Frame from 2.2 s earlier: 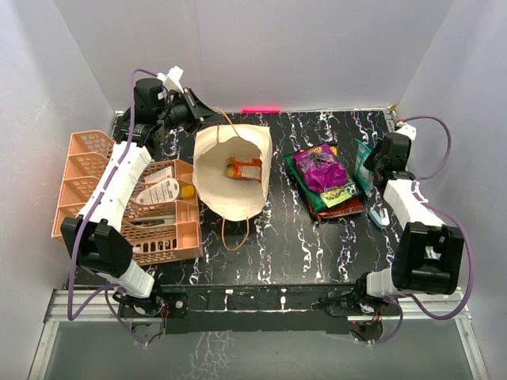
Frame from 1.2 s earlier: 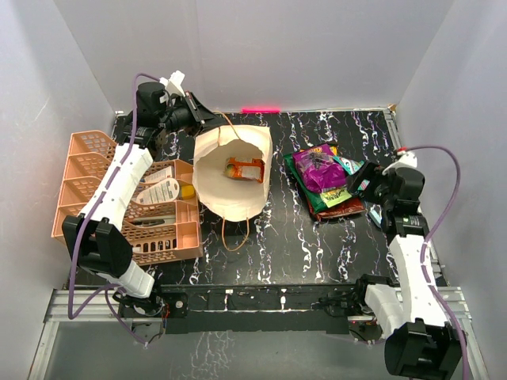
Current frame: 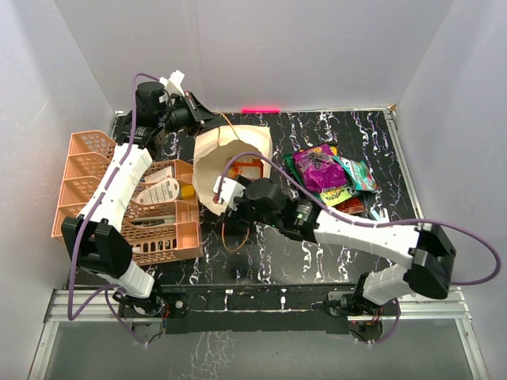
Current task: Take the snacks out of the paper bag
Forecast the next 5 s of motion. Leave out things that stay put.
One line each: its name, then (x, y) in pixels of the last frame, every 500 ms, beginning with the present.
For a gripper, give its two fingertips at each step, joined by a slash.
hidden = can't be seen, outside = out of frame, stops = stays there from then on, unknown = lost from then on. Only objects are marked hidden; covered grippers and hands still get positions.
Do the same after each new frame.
brown paper bag: (232, 172) (232, 172) (233, 172) (233, 171) (232, 169) (233, 168) (240, 169) (243, 172) (235, 172) (239, 177) (243, 180)
orange snack packet: (244, 169) (244, 169) hidden hidden hidden hidden (265, 165) (286, 148) (293, 146) (291, 145) (295, 144)
robot's left gripper: (224, 122)/(225, 121) (224, 121)/(225, 121) (224, 121)/(225, 121) (224, 121)/(225, 121) (224, 121)/(225, 121) (224, 119)/(225, 118) (239, 98)/(239, 98) (238, 105)/(238, 104) (207, 119)/(208, 119) (223, 133)/(223, 132) (234, 137)/(235, 137)
robot's right gripper: (228, 213)/(237, 191) (237, 192)/(242, 174) (241, 181)/(247, 163) (247, 171)/(249, 165) (239, 174)/(240, 170) (244, 205)/(246, 200) (276, 167)/(280, 163) (291, 165)/(296, 161) (295, 164)/(300, 161) (292, 164)/(296, 161) (297, 163)/(302, 161)

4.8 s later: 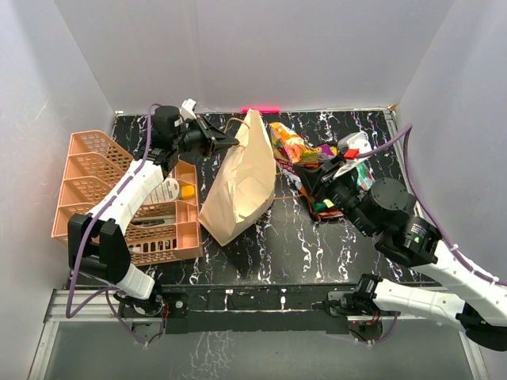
brown paper bag: (241, 180) (246, 179) (243, 173) (241, 168) (244, 162) (243, 156) stops
orange snack packet: (293, 144) (298, 143) (297, 143) (296, 142) (298, 142) (309, 139) (340, 126) (380, 139) hidden (368, 171) (372, 171)
robot's left gripper: (237, 141)/(238, 141) (249, 130)/(249, 130) (241, 132)/(242, 131) (238, 118)/(239, 118) (256, 107)/(256, 106) (231, 101)/(233, 99) (204, 90)/(218, 76) (173, 90)/(195, 80) (197, 105)/(223, 103) (198, 107)/(227, 110) (197, 107)/(227, 110)
robot's right gripper: (294, 164)/(299, 161) (297, 163)/(302, 161) (296, 163)/(301, 161) (296, 163)/(301, 161) (297, 163)/(302, 160) (306, 160)/(311, 158) (343, 147)/(350, 146) (376, 135)/(382, 136) (390, 154)/(395, 154) (362, 164)/(367, 163) (344, 166)/(363, 167)

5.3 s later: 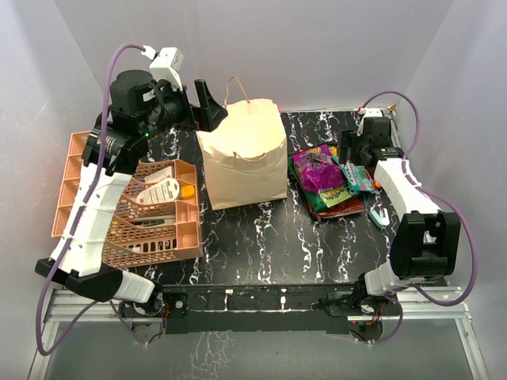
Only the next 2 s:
robot's left gripper: (199, 109)/(228, 112) (206, 115)/(233, 116) (207, 120)/(233, 123) (152, 116)/(181, 126) (135, 119)/(170, 121)
robot's right gripper: (344, 157)/(368, 158) (333, 158)/(361, 159) (303, 162)/(325, 161) (375, 155)/(416, 143) (368, 139)/(408, 135)

